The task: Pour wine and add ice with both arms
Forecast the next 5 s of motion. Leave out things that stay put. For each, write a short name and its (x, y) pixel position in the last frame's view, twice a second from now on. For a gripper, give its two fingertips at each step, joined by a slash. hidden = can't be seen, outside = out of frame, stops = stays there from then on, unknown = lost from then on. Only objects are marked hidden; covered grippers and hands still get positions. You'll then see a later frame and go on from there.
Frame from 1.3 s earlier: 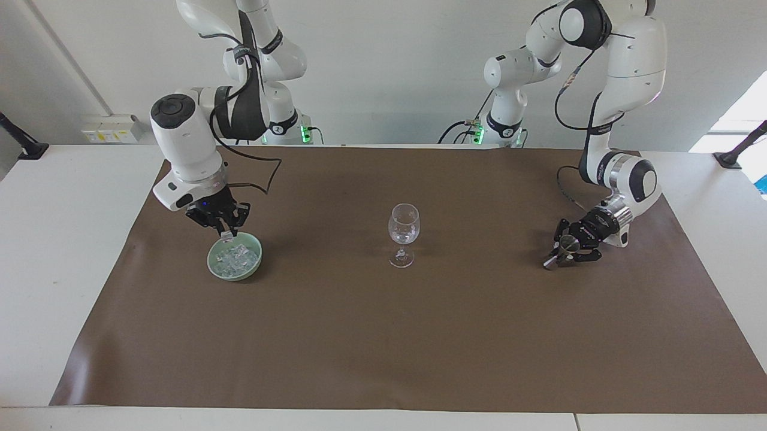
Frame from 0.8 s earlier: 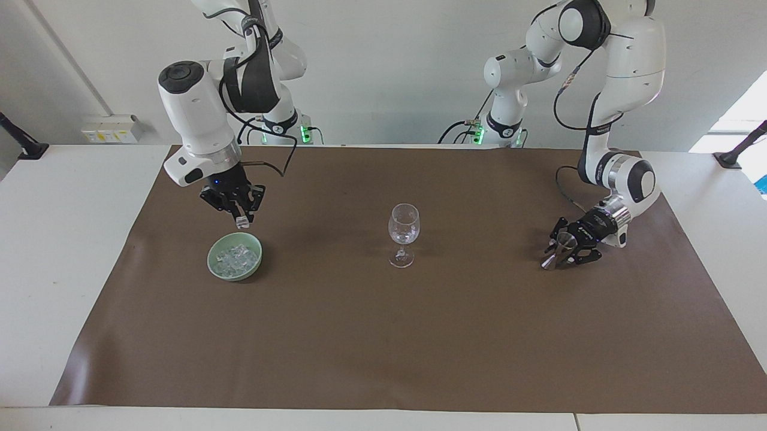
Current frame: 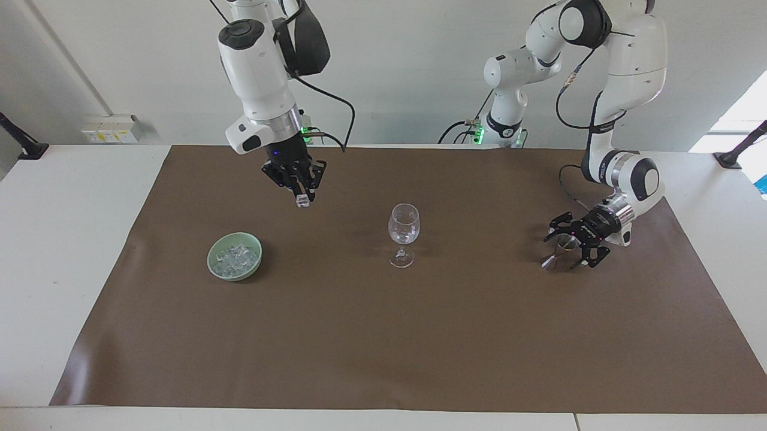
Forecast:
clear ice cube: (302, 200) (359, 187) (388, 199) (401, 203) (406, 205) (406, 207) (406, 217) (405, 231) stops
robot's left gripper: (573, 268)/(548, 242) (574, 260)/(550, 236) (578, 257)/(557, 233) (592, 257)/(576, 234) (608, 250)/(599, 231) (613, 228)/(617, 213) (596, 197)/(614, 188) (595, 163)/(631, 164) (589, 157)/(631, 159) (584, 153)/(628, 156) (580, 150)/(622, 155)
robot's right gripper: (300, 198)/(311, 199) (356, 186)/(366, 186) (387, 195)/(397, 195) (400, 206)/(409, 206) (405, 204)/(414, 204) (405, 205)/(414, 205) (405, 207)/(414, 207) (399, 206)/(419, 206) (385, 204)/(418, 204) (314, 198)/(350, 201) (259, 188)/(297, 193)

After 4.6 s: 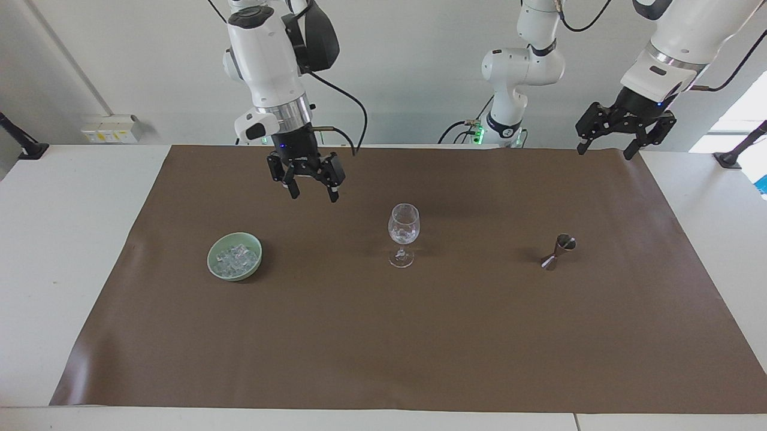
robot's right gripper: (298, 197)/(334, 200) (249, 184)/(288, 189) (200, 169)/(239, 175) (183, 159)/(223, 164) (183, 158)/(223, 162) (184, 154)/(224, 157) (185, 155)/(226, 158) (187, 156)/(227, 159) (190, 163)/(229, 167) (178, 162)/(218, 167) (178, 161)/(218, 166)

